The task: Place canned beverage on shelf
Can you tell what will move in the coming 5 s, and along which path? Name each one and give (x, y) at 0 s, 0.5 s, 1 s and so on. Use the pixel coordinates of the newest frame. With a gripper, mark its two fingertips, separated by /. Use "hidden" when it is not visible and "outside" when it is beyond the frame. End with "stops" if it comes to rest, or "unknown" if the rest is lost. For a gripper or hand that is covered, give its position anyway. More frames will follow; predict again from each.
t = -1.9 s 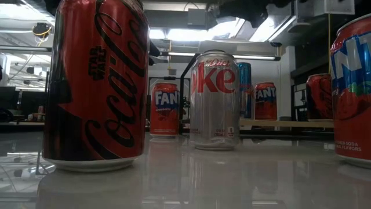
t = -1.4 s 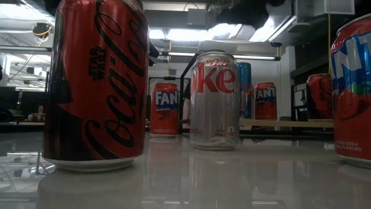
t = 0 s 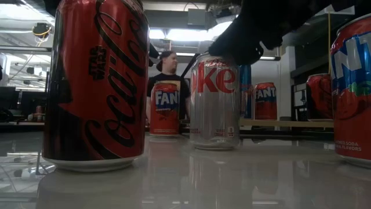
robot's right gripper: (207, 52)/(208, 68) (204, 71)/(206, 82) (199, 67)/(208, 84) (202, 69)/(207, 83) (205, 66)/(197, 81) (224, 64)/(197, 77) (224, 65)/(196, 76) (227, 70)/(195, 82) (214, 48)/(187, 71) (199, 17)/(186, 61) (188, 19)/(189, 57)

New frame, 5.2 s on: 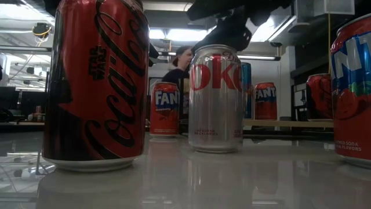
silver Diet Coke can: (216, 99) (216, 99) (216, 99) (216, 99) (216, 99) (218, 98) (223, 94) (238, 84) (268, 63) (298, 43) (285, 57)
robot's right gripper: (188, 18)/(193, 52) (192, 13)/(202, 42) (201, 24)/(210, 50) (197, 39)/(209, 59) (195, 55)/(209, 71) (194, 76)/(209, 86) (196, 77)/(207, 84) (223, 46)/(225, 58) (279, 5)/(272, 20) (295, 28)/(290, 37) (282, 43)/(278, 49)

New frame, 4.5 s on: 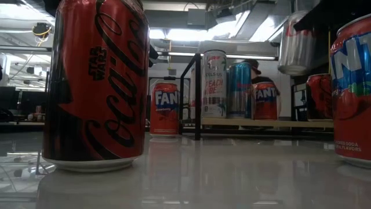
silver Diet Coke can: (298, 43) (285, 57) (273, 71) (268, 81) (265, 90) (262, 96) stops
robot's right gripper: (295, 28)/(290, 37) (282, 43)/(278, 49) (269, 58)/(265, 63) (257, 76)/(253, 80) (252, 86)/(248, 89) (253, 87)/(249, 90) (253, 87)/(249, 90) (253, 86)/(248, 90) (252, 85)/(248, 89) (254, 71)/(249, 76) (261, 43)/(256, 53)

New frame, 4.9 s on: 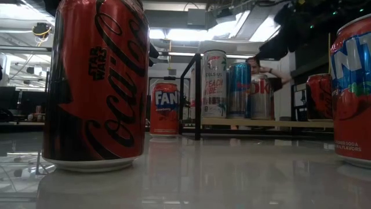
red strawberry Fanta can: (165, 110) (165, 110) (165, 110) (165, 110) (165, 110) (164, 110) (166, 95) (187, 64) (220, 49) (235, 90) (236, 99)
robot's left gripper: (154, 65)/(158, 57) (155, 64)/(160, 54) (155, 79)/(166, 74) (155, 99)/(166, 100) (159, 106)/(171, 107) (161, 105)/(170, 106) (165, 90)/(170, 87) (171, 68)/(173, 55) (211, 48)/(216, 33) (229, 90)/(239, 86) (229, 93)/(240, 88)
robot's right gripper: (258, 51)/(255, 58) (274, 16)/(262, 38) (276, 13)/(263, 37) (276, 13)/(263, 37) (275, 14)/(262, 37) (274, 15)/(262, 38) (273, 12)/(260, 36) (266, 1)/(254, 28) outside/(234, 11) outside/(230, 26) outside/(230, 30)

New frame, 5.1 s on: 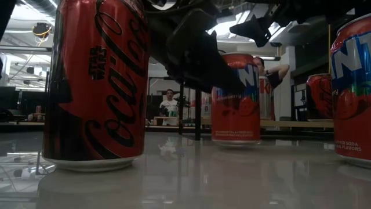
red strawberry Fanta can: (235, 99) (235, 100) (234, 102) (234, 102) (234, 102) (234, 102) (234, 102) (234, 102) (234, 102) (238, 96) (257, 76)
robot's left gripper: (229, 93)/(240, 88) (229, 94)/(240, 88) (226, 83)/(237, 75) (195, 48)/(196, 30) (177, 34)/(173, 15) (176, 34)/(174, 15) (176, 34)/(174, 15) (177, 34)/(174, 14) (176, 35)/(175, 14) (176, 35)/(174, 14) (177, 37)/(177, 18)
robot's right gripper: (244, 0)/(230, 30) outside/(230, 30) outside/(230, 25) outside outside/(229, 15) (237, 29)/(221, 48) (243, 37)/(222, 55) (240, 42)/(218, 57) (244, 77)/(218, 86) (240, 78)/(219, 85) (267, 33)/(242, 49)

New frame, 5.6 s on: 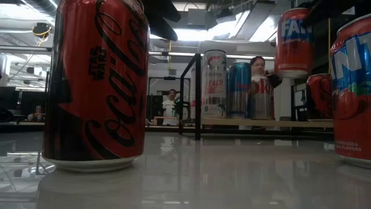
red strawberry Fanta can: (294, 44) (300, 68) (301, 83) (294, 87) (287, 92) (282, 96) stops
robot's right gripper: (300, 26)/(285, 36) (299, 53)/(291, 58) (299, 70)/(293, 73) (292, 80)/(289, 81) (283, 79)/(281, 80) (276, 87)/(274, 89) (276, 89)/(274, 90) (277, 89)/(274, 90) (278, 90)/(273, 90) stops

